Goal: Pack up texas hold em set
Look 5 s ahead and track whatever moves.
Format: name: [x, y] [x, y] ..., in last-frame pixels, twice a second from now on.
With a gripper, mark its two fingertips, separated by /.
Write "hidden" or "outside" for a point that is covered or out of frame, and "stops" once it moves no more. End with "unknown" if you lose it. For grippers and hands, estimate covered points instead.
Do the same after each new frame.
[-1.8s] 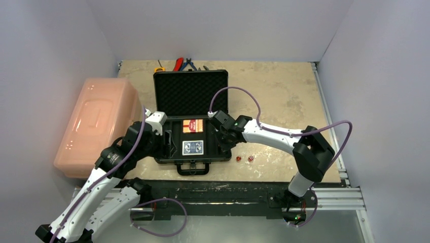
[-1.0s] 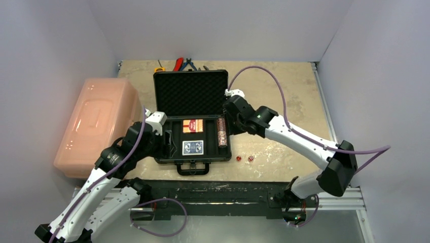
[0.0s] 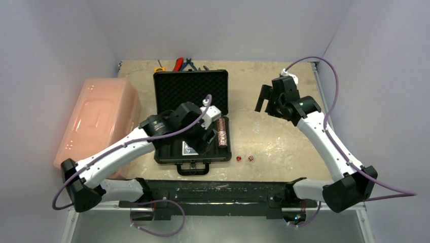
robot's left gripper: [197, 136]/[209, 148] [218, 139]/[226, 154] [239, 140]/[245, 155] [237, 149]/[241, 160] [238, 154]/[241, 163] [238, 156]/[240, 163] [238, 155]/[240, 160] [239, 157]/[240, 159] [237, 154]/[238, 156] [229, 142]/[231, 145] [220, 142]/[222, 143]
robot's right gripper: [258, 107]/[278, 113] [274, 90]/[294, 100] [284, 68]/[306, 80] [280, 66]/[302, 76] [277, 67]/[298, 76] [276, 67]/[297, 77] [275, 67]/[297, 77] [274, 67]/[295, 77] [274, 67]/[295, 77] [276, 70]/[297, 80] [275, 72]/[296, 82]

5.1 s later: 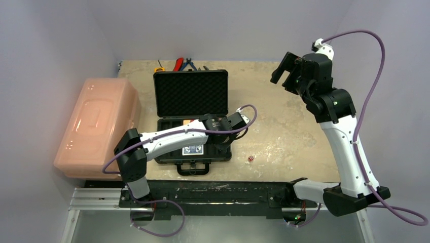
robot's left gripper: [220, 145]/[222, 146] [221, 148]/[223, 150] [220, 150]/[222, 151] [220, 150]/[222, 152] [218, 149]/[224, 153] [214, 145]/[223, 151] [193, 134]/[212, 145] [166, 133]/[188, 140] [146, 138]/[169, 142] [142, 143]/[165, 145] [141, 144]/[164, 147]
robot's right gripper: [275, 72]/[296, 82] [275, 73]/[296, 83] [275, 73]/[296, 83] [275, 73]/[296, 83] [274, 73]/[295, 83] [274, 74]/[295, 83] [271, 86]/[292, 95] [263, 103]/[283, 110] [256, 121]/[275, 127] [251, 131]/[270, 134] [239, 146]/[258, 144]

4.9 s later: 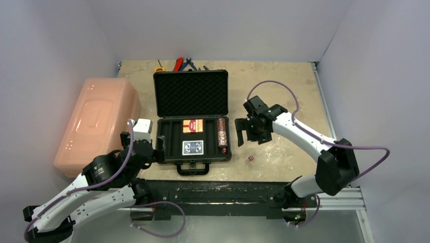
robot's right gripper: [239, 145]/[258, 143] [239, 150]/[257, 148] [238, 152]/[254, 149] [242, 160]/[254, 157] [243, 159]/[253, 158] [243, 159]/[252, 158] [244, 160]/[251, 159] [244, 160]/[249, 159] [245, 159]/[248, 159] [244, 151]/[247, 151] [241, 143]/[244, 143]

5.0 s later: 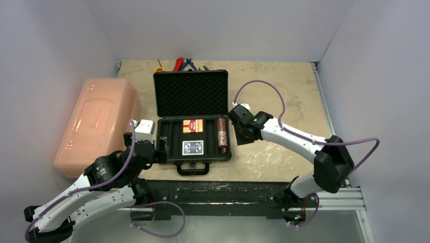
robot's right gripper: [240, 143]/[243, 142] [230, 142]/[233, 141] [223, 149]/[226, 148] [224, 151]/[226, 150] [223, 152]/[226, 150] [222, 153]/[225, 151] [221, 153]/[224, 151] [219, 154]/[225, 150] [217, 147]/[224, 143] [218, 142]/[234, 135] [218, 126]/[237, 120]

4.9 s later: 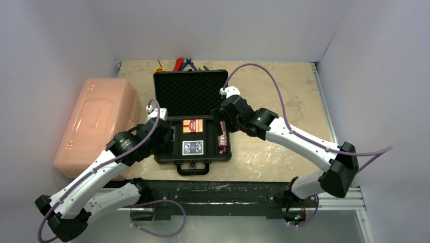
black poker case: [192, 119] [192, 119] [192, 119] [192, 119] [197, 118] [208, 115] [219, 110] [222, 107] stops
red die: [224, 151] [224, 151] [224, 151] [224, 151] [231, 148] [245, 141] [257, 131] [261, 128] stops
red die: [221, 152] [221, 152] [221, 152] [221, 152] [227, 150] [242, 143] [255, 134] [259, 130] stops
robot's left gripper: [150, 145]/[169, 147] [150, 138]/[165, 136] [153, 140]/[165, 137] [157, 144]/[164, 143] [163, 146]/[166, 145] [179, 145]/[181, 144] [193, 142]/[195, 140] [196, 139]/[202, 135] [191, 125]/[202, 122] [177, 100]/[190, 99] [168, 71]/[178, 67]
robot's right gripper: [218, 127]/[237, 121] [226, 121]/[246, 117] [229, 120]/[249, 116] [231, 121]/[251, 117] [238, 123]/[258, 120] [243, 124]/[263, 123] [258, 123]/[278, 126] [259, 122]/[279, 126] [261, 120]/[281, 124] stops

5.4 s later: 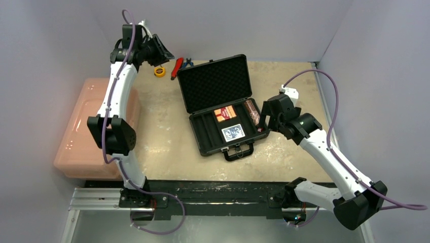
black poker case: [222, 107] [222, 107] [222, 107] [222, 107] [222, 108] [223, 110] [225, 113] [227, 115] [230, 120] [233, 127] [234, 130]
robot's left gripper: [169, 59]/[173, 57] [170, 67]/[171, 66] [174, 72]/[175, 71] [187, 71]/[188, 70] [192, 72]/[193, 71] [199, 76]/[200, 75] [201, 78]/[202, 77] [204, 91]/[205, 90] [203, 100]/[204, 99] [203, 112]/[204, 112] [201, 115]/[202, 114]
robot's right gripper: [263, 121]/[283, 126] [263, 122]/[283, 126] [262, 123]/[282, 127] [262, 122]/[282, 124] [262, 121]/[281, 123] [262, 118]/[281, 120] [262, 116]/[282, 119] [263, 116]/[282, 120] [264, 116]/[283, 120] [270, 118]/[290, 124] [276, 120]/[295, 127]

